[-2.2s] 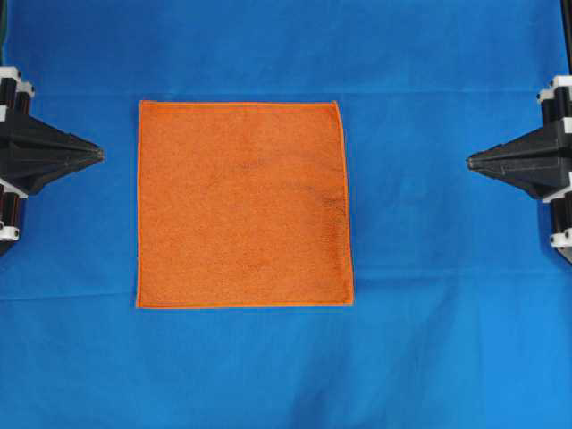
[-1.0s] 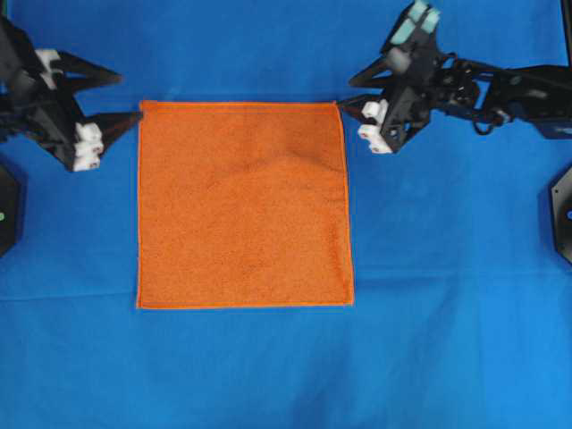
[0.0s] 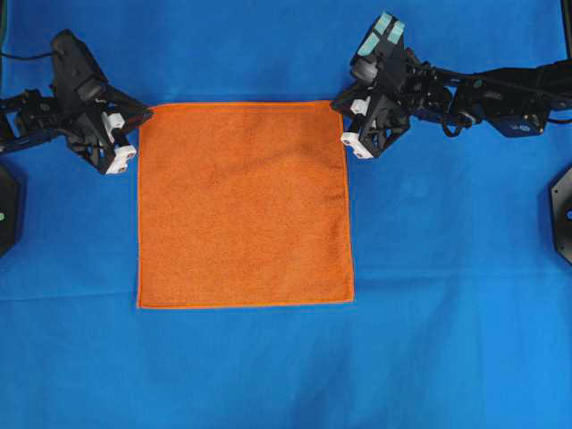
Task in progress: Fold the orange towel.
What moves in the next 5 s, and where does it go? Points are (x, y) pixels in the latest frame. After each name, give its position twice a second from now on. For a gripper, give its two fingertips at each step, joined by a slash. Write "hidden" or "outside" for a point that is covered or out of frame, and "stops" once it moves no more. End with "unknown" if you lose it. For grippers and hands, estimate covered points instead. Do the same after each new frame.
orange towel: (243, 205) (246, 201) (246, 204) (244, 236) (243, 252) (243, 252) (243, 252) (243, 252) (243, 252) (243, 252) (243, 239)
robot's left gripper: (151, 109)/(153, 113) (155, 101)/(157, 105) (157, 115)/(159, 119) (146, 200)/(146, 204) (133, 276)/(133, 281) (141, 280)/(140, 286) (145, 262)/(140, 306) (151, 212)/(148, 257) (155, 196)/(158, 237) (151, 191)/(157, 228) (152, 208)/(153, 212)
robot's right gripper: (330, 110)/(338, 97) (337, 109)/(344, 96) (335, 112)/(342, 99) (336, 186)/(340, 169) (349, 260)/(350, 243) (341, 266)/(343, 250) (339, 290)/(343, 241) (329, 229)/(340, 182) (333, 227)/(346, 183) (335, 222)/(346, 185) (333, 213)/(337, 197)

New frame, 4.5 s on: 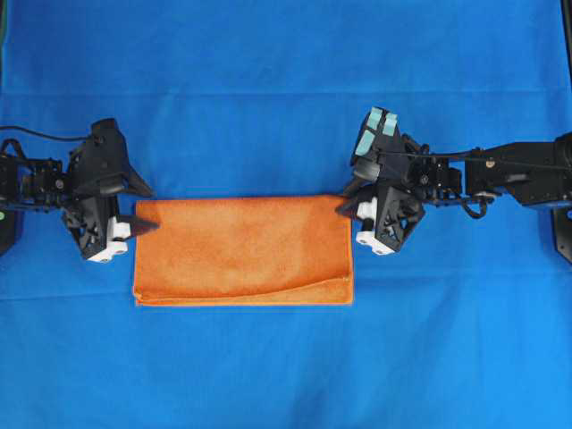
orange towel: (243, 252) (243, 239) (243, 226) (244, 214) (260, 203) (290, 191) (310, 183) (371, 186) (369, 189) (345, 191) (327, 193)
robot's left gripper: (152, 192)/(157, 228) (152, 208)/(153, 212) (150, 202)/(151, 206) (141, 188)/(142, 193) (162, 212)/(162, 217) (253, 273)/(252, 278) (323, 292)/(322, 297) (398, 301)/(397, 306) (391, 301)/(389, 306) (317, 290)/(316, 295) (312, 287)/(310, 303)
robot's right gripper: (335, 221)/(345, 186) (333, 213)/(337, 197) (334, 206)/(338, 190) (343, 196)/(347, 178) (343, 174)/(348, 157) (327, 86)/(336, 70) (296, 64)/(304, 48) (362, 67)/(371, 51) (374, 76)/(383, 61) (310, 79)/(318, 64) (304, 84)/(312, 68)

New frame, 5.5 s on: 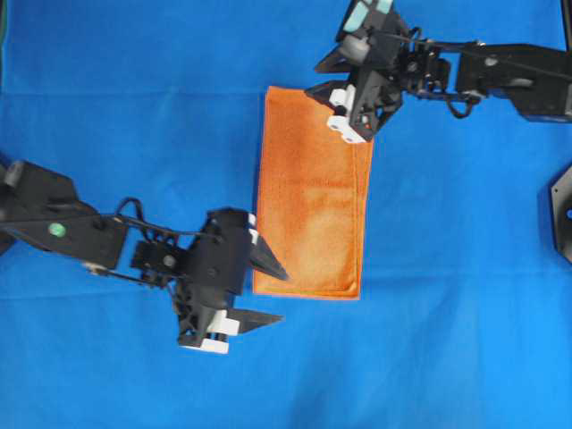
orange towel: (312, 193) (312, 193) (312, 193) (312, 193) (312, 193) (312, 193) (312, 193) (311, 194) (313, 186) (313, 190) (312, 207)
robot's left gripper: (292, 279)/(283, 323) (241, 176)/(241, 219) (159, 144)/(160, 187) (159, 146)/(160, 189) (209, 113)/(217, 157) (259, 75)/(277, 119) (269, 77)/(287, 114) (276, 95)/(278, 98) (280, 85)/(282, 89) (277, 82)/(278, 86) (274, 138)/(275, 142)
robot's right gripper: (301, 102)/(319, 59) (354, 131)/(369, 83) (393, 172)/(401, 124) (391, 172)/(399, 124) (367, 121)/(385, 79) (350, 120)/(373, 83) (345, 119)/(367, 85) (345, 118)/(352, 106) (349, 98)/(356, 85) (349, 94)/(357, 81) (343, 152)/(349, 136)

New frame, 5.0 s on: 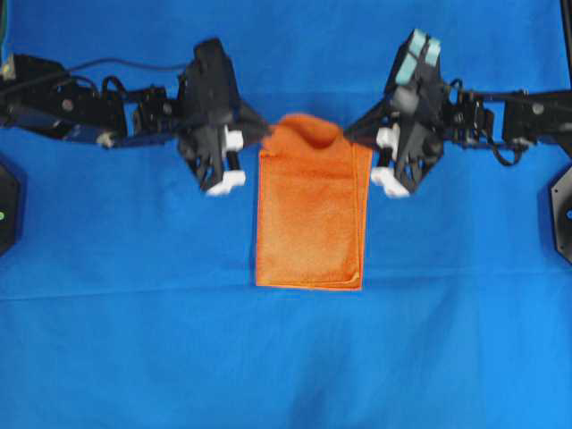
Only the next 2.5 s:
orange towel: (312, 206) (310, 231) (311, 236) stops
robot's left gripper: (275, 131)/(275, 136) (260, 228)/(260, 233) (261, 264)/(260, 269) (271, 263)/(270, 272) (269, 243)/(262, 289) (207, 217)/(196, 270)
robot's right gripper: (343, 146)/(349, 130) (345, 233)/(347, 216) (346, 267)/(348, 250) (344, 268)/(345, 251) (342, 285)/(346, 233) (384, 266)/(383, 209)

